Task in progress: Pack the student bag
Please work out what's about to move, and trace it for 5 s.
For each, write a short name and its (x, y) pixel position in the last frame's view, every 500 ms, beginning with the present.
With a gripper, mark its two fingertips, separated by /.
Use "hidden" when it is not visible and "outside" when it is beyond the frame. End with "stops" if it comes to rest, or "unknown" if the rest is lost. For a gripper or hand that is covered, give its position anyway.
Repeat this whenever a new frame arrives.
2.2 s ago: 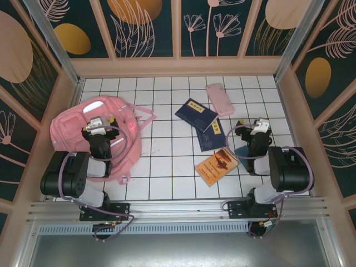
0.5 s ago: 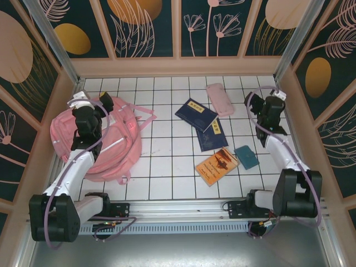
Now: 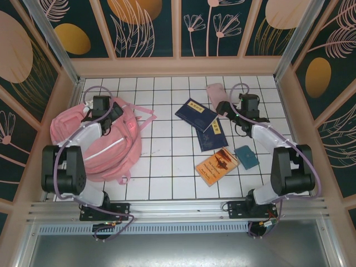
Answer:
pink backpack: (97, 139) (104, 134) (141, 127) (140, 127) (140, 127) (140, 126) (141, 124) (141, 122) stops
robot's left gripper: (100, 121)/(115, 109) (116, 113)/(130, 107) (148, 109)/(163, 107) (156, 121)/(166, 122) (154, 126)/(160, 126) (154, 116)/(155, 116) (147, 113)/(147, 113) (146, 112)/(146, 113) stops
robot's right gripper: (220, 107)/(235, 114) (204, 113)/(218, 120) (197, 117)/(208, 120) (186, 117)/(196, 120) (193, 120)/(201, 123) (190, 117)/(195, 118) (182, 117)/(185, 114) (176, 123)/(178, 120) (174, 121)/(175, 118) (175, 119)/(175, 119) (171, 132)/(172, 132)

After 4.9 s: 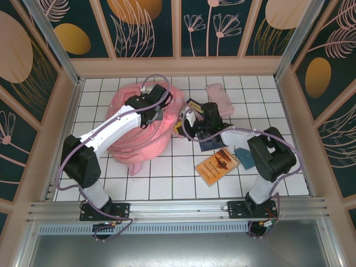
pink backpack: (143, 123) (145, 121) (146, 120) (146, 119) (145, 118) (145, 117) (145, 117) (144, 117) (142, 115) stops
robot's left gripper: (148, 112)/(149, 112) (151, 109)/(151, 109) (152, 109)/(153, 109) (151, 109)/(151, 108) (150, 109)/(151, 109) (153, 105)/(153, 105) (153, 106)/(154, 106) (153, 106)/(154, 106) (146, 118)/(156, 115) (159, 134)/(164, 132) (160, 133)/(161, 133)
robot's right gripper: (175, 128)/(175, 128) (176, 135)/(179, 131) (176, 132)/(180, 127) (173, 131)/(173, 130) (159, 144)/(160, 143) (179, 124)/(186, 123) (172, 119)/(177, 124) (167, 119)/(169, 123) (163, 112)/(163, 113) stops

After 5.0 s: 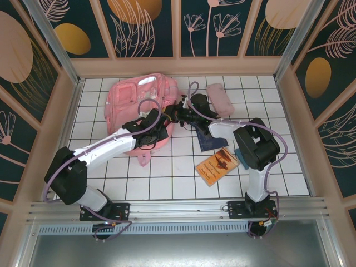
pink backpack: (140, 113) (141, 113) (146, 110) (147, 110) (148, 110) (148, 108) (148, 109) (148, 110) (147, 110) (147, 111) (151, 109)
robot's left gripper: (160, 133)/(161, 133) (156, 134)/(156, 134) (148, 137)/(148, 137) (148, 138)/(148, 138) (133, 139)/(133, 138) (122, 134)/(123, 134) (124, 134)/(125, 134) (126, 137)/(127, 137) (127, 137)/(128, 137) (127, 137)/(127, 137) (119, 135)/(120, 135)
robot's right gripper: (162, 111)/(162, 112) (167, 115)/(167, 116) (175, 106)/(176, 107) (169, 115)/(169, 116) (175, 116)/(176, 116) (178, 108)/(180, 109) (177, 99)/(184, 104) (162, 116)/(170, 121) (161, 119)/(169, 124) (159, 123)/(164, 125) (167, 117)/(167, 117)

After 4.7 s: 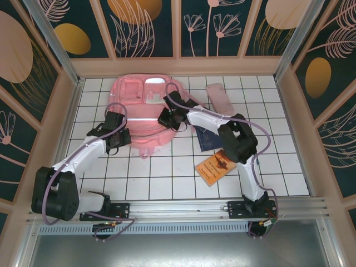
pink backpack: (146, 110) (154, 109) (159, 106) (155, 110) (148, 113) (141, 113) (142, 113) (142, 113) (143, 113) stops
robot's left gripper: (124, 139)/(124, 139) (120, 133)/(120, 133) (124, 125)/(124, 125) (123, 124)/(124, 123) (117, 134)/(117, 133) (132, 140)/(132, 140) (135, 141)/(136, 141) (128, 142)/(129, 142) (105, 141)/(117, 136) (124, 128)/(139, 124) (177, 134)/(193, 135)
robot's right gripper: (162, 123)/(162, 123) (173, 117)/(173, 117) (173, 116)/(176, 117) (163, 123)/(173, 126) (164, 135)/(172, 139) (168, 122)/(178, 129) (161, 144)/(167, 150) (167, 141)/(167, 141) (169, 138)/(176, 144) (202, 119)/(214, 126) (225, 153)/(235, 161)

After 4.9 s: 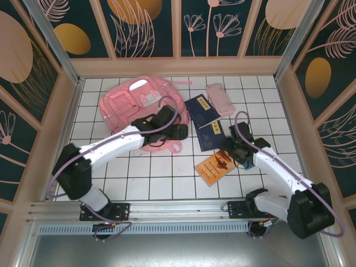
orange paperback book: (217, 167) (215, 166) (214, 165) (214, 165) (212, 162) (210, 157) (200, 142) (191, 127) (180, 110) (170, 94) (166, 90)
navy book with yellow label: (211, 134) (209, 132) (208, 131) (208, 131) (207, 129) stops
robot's left gripper: (167, 131)/(183, 131) (192, 146)/(204, 147) (196, 150)/(204, 151) (199, 156)/(206, 156) (200, 157)/(205, 157) (197, 152)/(207, 153) (170, 124)/(185, 122) (176, 121)/(184, 120) (176, 111)/(178, 110) (166, 97)/(167, 95) (162, 93)/(163, 90)
robot's right gripper: (224, 147)/(236, 155) (224, 159)/(234, 167) (224, 151)/(234, 157) (219, 163)/(227, 170) (219, 163)/(221, 166) (222, 155)/(222, 156) (209, 130)/(209, 130) (194, 119)/(195, 119) (195, 109)/(204, 114) (179, 105)/(184, 117) (173, 98)/(173, 107)

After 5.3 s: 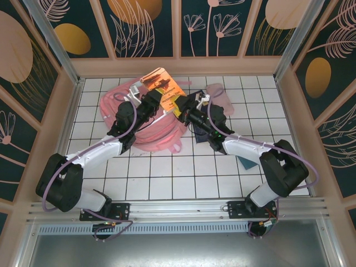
pink backpack: (145, 113) (145, 113) (145, 113) (145, 113) (145, 113) (145, 113) (145, 113) (146, 114) (148, 114) (149, 113) (154, 116)
orange paperback book: (164, 90) (185, 100) (202, 108) (202, 113) (202, 113) (202, 114) (203, 116) (200, 121) (198, 126) (197, 132) (176, 122)
robot's left gripper: (161, 93)/(162, 91) (156, 111)/(165, 102) (151, 123)/(167, 124) (153, 122)/(166, 127) (157, 124)/(165, 128) (157, 125)/(164, 130) (161, 126)/(161, 126) (155, 106)/(156, 106) (157, 106)/(157, 106) (152, 97)/(152, 97) (152, 98)/(153, 98)
robot's right gripper: (172, 99)/(172, 104) (187, 104)/(188, 107) (207, 116)/(208, 118) (207, 119)/(209, 121) (207, 120)/(208, 122) (207, 121)/(208, 123) (208, 122)/(209, 124) (206, 118)/(207, 119) (198, 127)/(200, 129) (203, 137)/(205, 139) (182, 125)/(184, 126)

